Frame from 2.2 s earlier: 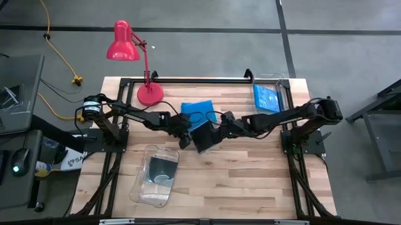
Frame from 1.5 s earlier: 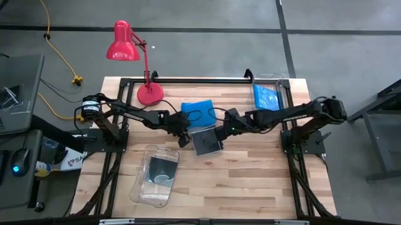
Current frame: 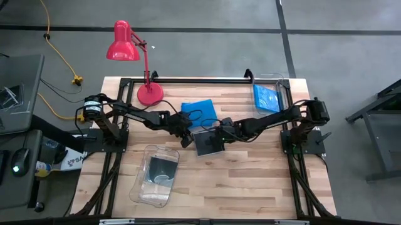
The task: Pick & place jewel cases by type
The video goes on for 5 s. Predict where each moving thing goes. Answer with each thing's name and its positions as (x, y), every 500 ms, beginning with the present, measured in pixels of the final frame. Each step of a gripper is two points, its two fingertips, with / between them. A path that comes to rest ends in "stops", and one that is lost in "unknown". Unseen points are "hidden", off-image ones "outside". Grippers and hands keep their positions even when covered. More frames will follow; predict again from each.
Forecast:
robot's right gripper: (217, 139)/(224, 136) (218, 139)/(225, 136) (218, 139)/(225, 136) (219, 139)/(227, 136) (217, 140)/(224, 137) (211, 143)/(218, 140) (211, 138)/(215, 136) (212, 138)/(214, 137) (214, 133)/(214, 133) (220, 136)/(220, 136) (214, 139)/(221, 136)

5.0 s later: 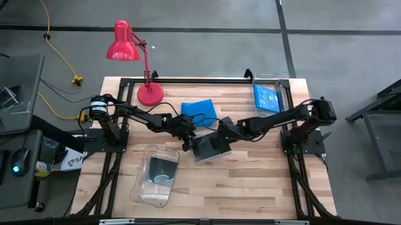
black jewel case: (206, 148) (206, 148) (206, 148) (204, 148) (202, 149) (200, 152) (203, 150) (206, 148) (205, 141) (204, 134) (204, 125)
robot's left gripper: (195, 134)/(197, 141) (194, 134)/(197, 141) (194, 134)/(197, 141) (194, 134)/(197, 142) (195, 135)/(197, 142) (197, 126)/(198, 132) (197, 121)/(198, 127) stops
robot's right gripper: (214, 139)/(221, 136) (214, 141)/(221, 138) (211, 143)/(218, 140) (209, 143)/(215, 141) (210, 144)/(212, 143) (210, 145)/(211, 144) (209, 144)/(210, 144) (209, 138)/(209, 138) (209, 132)/(210, 131) (212, 126)/(212, 126) (214, 117)/(215, 117)

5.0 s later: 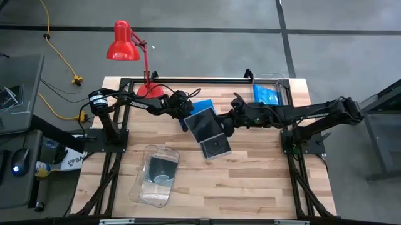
black jewel case: (204, 125) (202, 117) (199, 114) (197, 112) (200, 101) (208, 90) (213, 86) (220, 99) (230, 114) (216, 112) (187, 111)
robot's right gripper: (214, 117)/(215, 117) (215, 111)/(215, 111) (214, 108)/(214, 108) (214, 105)/(214, 105) (219, 96)/(219, 96) (230, 88)/(230, 88) (236, 84)/(236, 84) (241, 90)/(241, 90) (253, 108)/(253, 108) (246, 105)/(245, 104) (204, 102)/(204, 102)

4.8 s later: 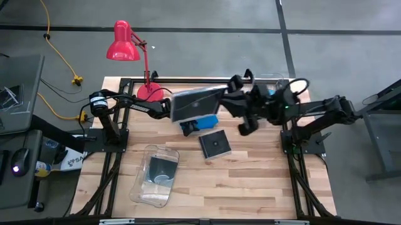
black jewel case: (197, 104) (170, 122) (162, 153) (160, 154) (157, 158) (154, 160) (155, 164) (159, 168) (161, 173) (163, 175) (164, 175)
robot's right gripper: (221, 98)/(221, 98) (188, 114)/(188, 113) (172, 139)/(172, 139) (170, 139)/(170, 139) (164, 146)/(164, 145) (161, 148)/(161, 147) (159, 152)/(159, 152) (164, 158)/(164, 157) (163, 162)/(163, 162) (164, 166)/(164, 166) (165, 168)/(165, 167)

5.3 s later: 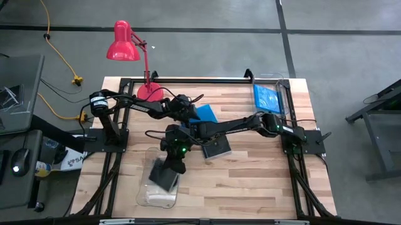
robot's left gripper: (200, 119)/(201, 127) (200, 120)/(201, 128) (201, 127)/(199, 134) (201, 132)/(197, 137) (208, 142)/(206, 150) (208, 135)/(213, 140) (202, 137)/(210, 139) (196, 143)/(204, 144) (195, 146)/(204, 146) (198, 146)/(206, 146) (199, 145)/(207, 145)
robot's right gripper: (165, 168)/(164, 167) (158, 167)/(158, 164) (155, 138)/(155, 137) (193, 106)/(193, 106) (225, 110)/(225, 110) (242, 115)/(242, 115) (240, 127)/(240, 127) (239, 131)/(239, 131) (239, 130)/(239, 130) (237, 134)/(237, 134) (232, 140)/(232, 140)

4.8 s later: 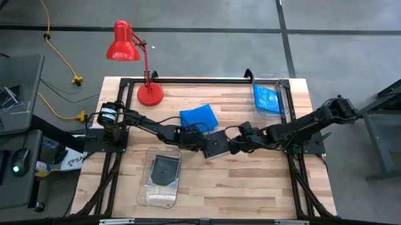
robot's right gripper: (233, 139)/(233, 139) (230, 142)/(230, 142) (235, 144)/(235, 144) (231, 145)/(237, 142) (227, 148)/(234, 145) (222, 150)/(229, 148) (220, 151)/(226, 149) (218, 152)/(224, 150) (218, 153)/(223, 150) stops

